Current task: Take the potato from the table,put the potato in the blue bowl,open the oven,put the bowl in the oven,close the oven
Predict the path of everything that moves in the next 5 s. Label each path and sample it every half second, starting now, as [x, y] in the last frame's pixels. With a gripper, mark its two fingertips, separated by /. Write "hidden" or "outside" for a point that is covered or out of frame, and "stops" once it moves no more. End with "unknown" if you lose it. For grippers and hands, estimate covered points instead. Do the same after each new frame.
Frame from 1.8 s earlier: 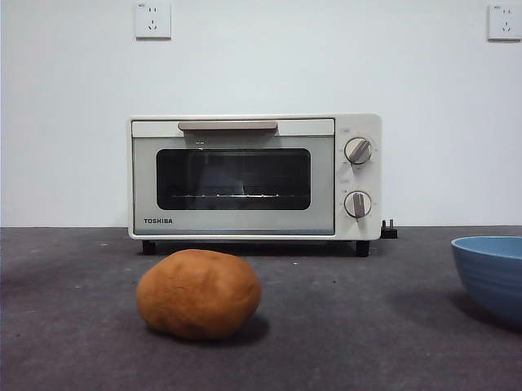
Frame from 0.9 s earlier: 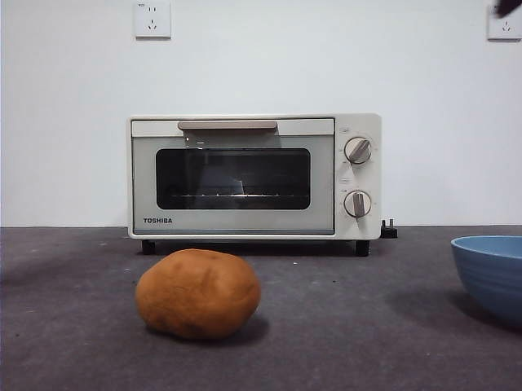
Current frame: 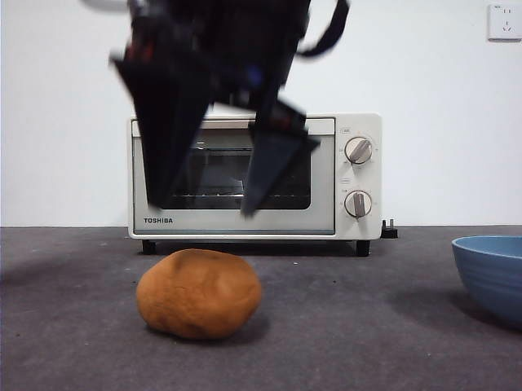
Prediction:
orange-brown potato: [199, 294] [198, 296] [221, 191] [292, 97] [463, 121] [500, 209] [518, 259] [520, 268] stops
left gripper: outside outside outside outside outside outside outside outside outside [194, 109]/[198, 106] [202, 122]/[206, 119]
right gripper: [155, 207]/[247, 214] [166, 288]/[237, 271] [195, 206]/[256, 192] [267, 108]/[325, 98] [438, 137]/[489, 116] [483, 230]/[513, 212] [484, 257]/[520, 245] [490, 206]/[520, 202] outside outside outside

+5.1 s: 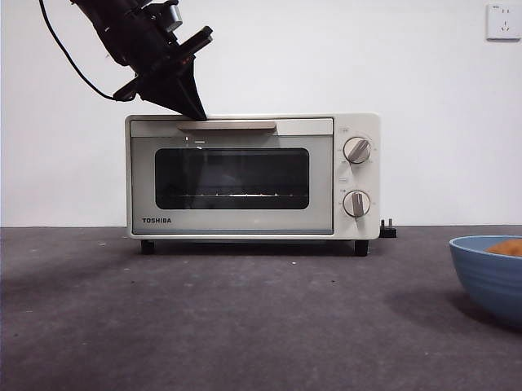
orange-brown potato: [520, 268] [520, 268] [520, 268] [520, 268] [520, 268] [520, 268] [520, 268] [520, 267] [520, 257] hidden [277, 164]
blue bowl: [520, 280] [520, 280] [520, 280] [520, 280] [520, 280] [520, 280] [520, 280] [520, 280] [520, 271] [461, 158] [295, 170]
oven door with glass window: [233, 177] [230, 178] [226, 191] [221, 243] stops
left gripper: [202, 122]/[206, 120] [201, 129]/[206, 126] [202, 163]/[209, 160] [186, 234]/[192, 233] [183, 178]/[189, 177] outside outside outside outside outside outside
right gripper: outside outside outside outside outside outside outside outside outside [520, 155]/[515, 150] [343, 185]/[338, 181]

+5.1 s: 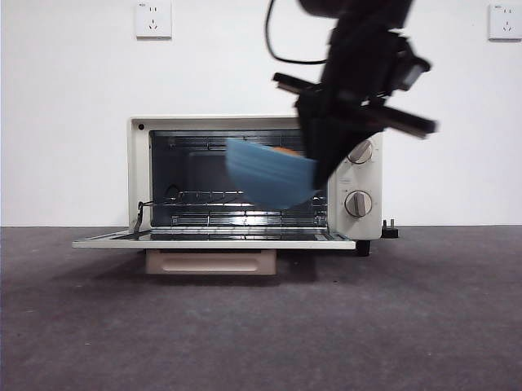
orange-brown potato: [277, 164] [257, 152] [277, 161] [281, 169] hidden hidden hidden hidden hidden hidden hidden
blue bowl: [273, 174] [256, 157] [276, 168] [281, 176] [278, 178] [277, 177] [273, 176] stops
right gripper: [317, 190]/[313, 185] [291, 166]/[288, 162] [308, 176]/[304, 172] [315, 180]/[307, 175] [311, 178]/[301, 172] [306, 171]/[299, 167] [299, 159]/[294, 157] [300, 143]/[290, 140] [329, 62]/[314, 58] outside outside

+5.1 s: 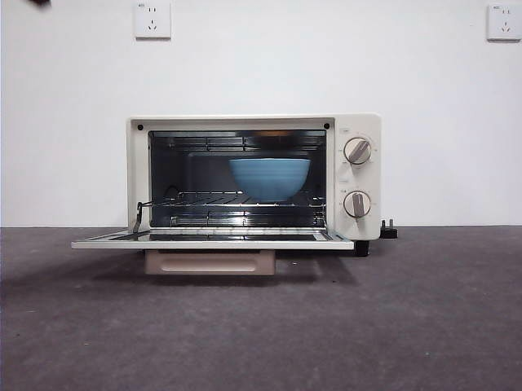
oven door with glass window: [221, 240] [221, 240] [221, 240] [221, 239] [223, 223] [229, 187] [233, 177] stops
left gripper: [41, 7]/[48, 4] [48, 207]/[56, 202] [67, 276]/[73, 271] [87, 272]/[91, 268] [101, 246]/[105, 243] [127, 176]/[130, 173] [139, 137]/[141, 134] [112, 82]/[115, 78] outside outside outside

